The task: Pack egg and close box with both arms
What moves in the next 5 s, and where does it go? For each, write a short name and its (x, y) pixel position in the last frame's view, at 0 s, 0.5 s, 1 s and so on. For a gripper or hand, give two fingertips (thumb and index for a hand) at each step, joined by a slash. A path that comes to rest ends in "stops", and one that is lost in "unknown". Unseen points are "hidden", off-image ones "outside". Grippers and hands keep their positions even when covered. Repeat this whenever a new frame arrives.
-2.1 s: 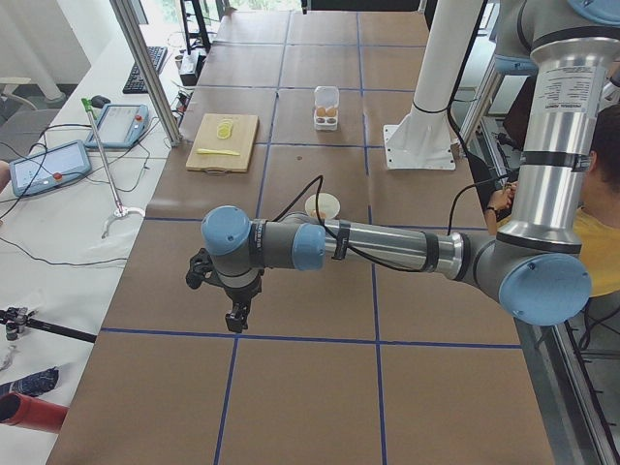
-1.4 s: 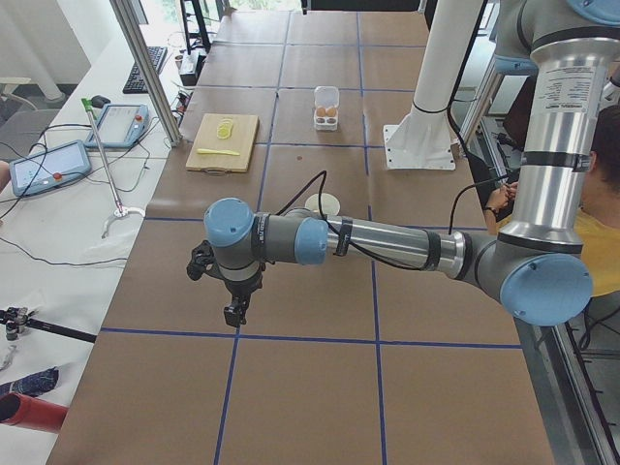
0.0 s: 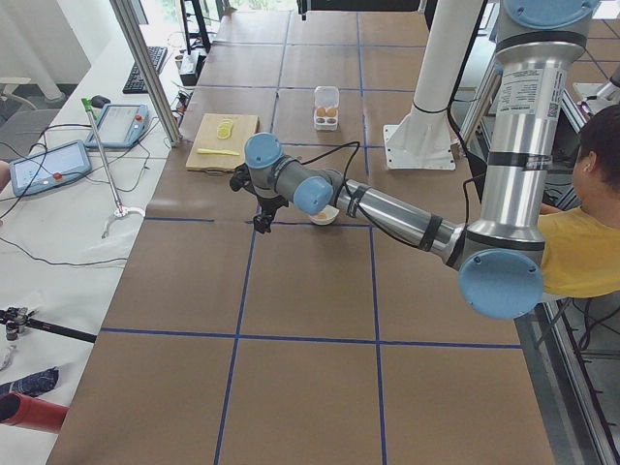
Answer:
robot's left gripper: (268, 232)/(284, 209) (282, 206)/(297, 188) (299, 208)/(310, 191) (315, 212)/(325, 198) (317, 213)/(326, 201) (317, 214)/(324, 204) (316, 215)/(324, 205) (316, 216)/(323, 206) stops

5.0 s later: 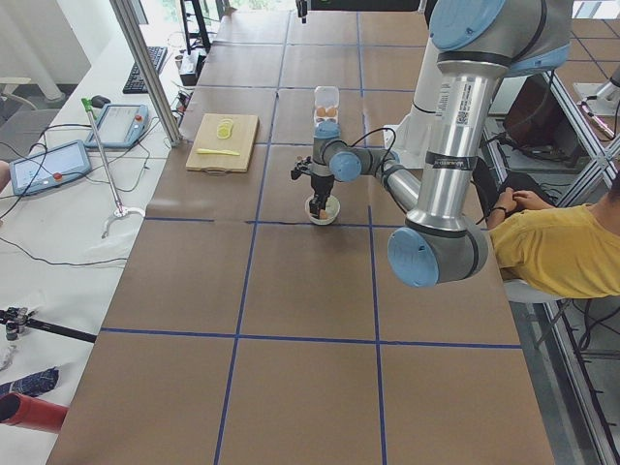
brown egg: (322, 214) (322, 214) (318, 196) (313, 177) (310, 157) (319, 132) (323, 122) (326, 117) stops
robot's left gripper: (316, 219)/(322, 211) (316, 219)/(321, 212) (310, 212)/(315, 205) (301, 190)/(306, 184) (305, 161)/(309, 155) (315, 136)/(319, 129) (324, 121)/(328, 114) (326, 116)/(329, 109) (326, 117)/(330, 110) (327, 117)/(331, 109) (325, 116)/(330, 104)

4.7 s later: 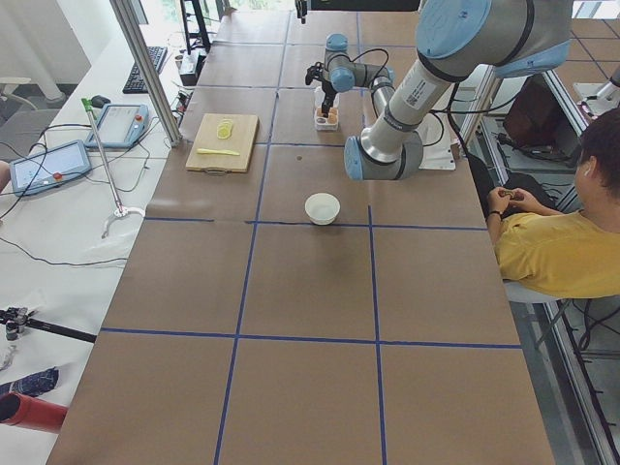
robot's left gripper: (326, 117)/(331, 107) (323, 116)/(329, 105) (310, 127)/(317, 115) (289, 139)/(299, 127) (278, 148)/(289, 136) (276, 149)/(287, 138) (268, 153)/(281, 142) (252, 175)/(268, 164) (225, 207)/(247, 195) (212, 247)/(239, 230) (218, 295)/(240, 267)
robot's right gripper: (305, 24)/(301, 19) (304, 24)/(300, 20) (301, 43)/(299, 38) (306, 70)/(307, 67) (315, 89)/(317, 86) (316, 104)/(319, 101) (315, 104)/(318, 100) (313, 88)/(318, 84) (305, 63)/(308, 59) (296, 32)/(298, 28) (299, 8)/(297, 1)

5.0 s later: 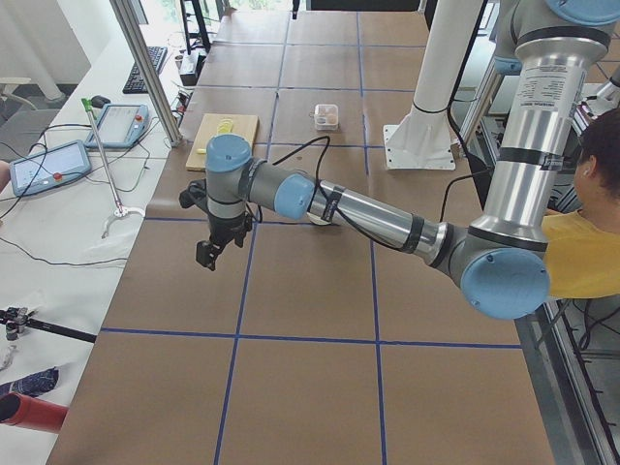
robot's left gripper: (217, 292)/(239, 265) (230, 321)/(248, 288) (243, 330)/(257, 296) (243, 323)/(256, 289) (236, 312)/(251, 279) (232, 303)/(248, 271) (234, 303)/(250, 271) (231, 297)/(248, 266) stops
robot's right gripper: (298, 9)/(296, 2) outside (308, 1)/outside (305, 1)/outside (304, 3)/outside stops

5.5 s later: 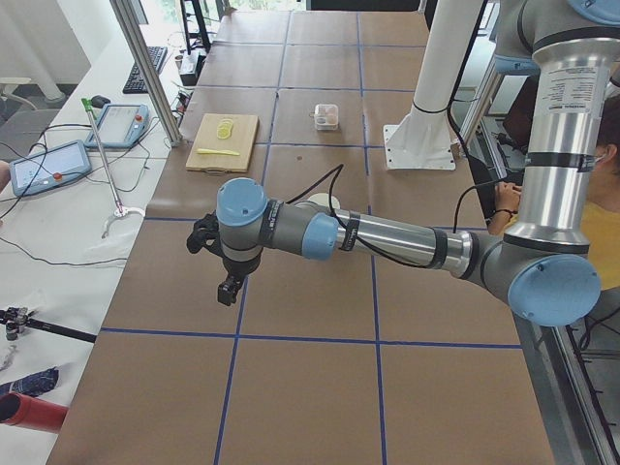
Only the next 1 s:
hand of person in yellow on the left: (512, 188)/(507, 183) (479, 164)/(472, 163) (449, 141)/(440, 144)

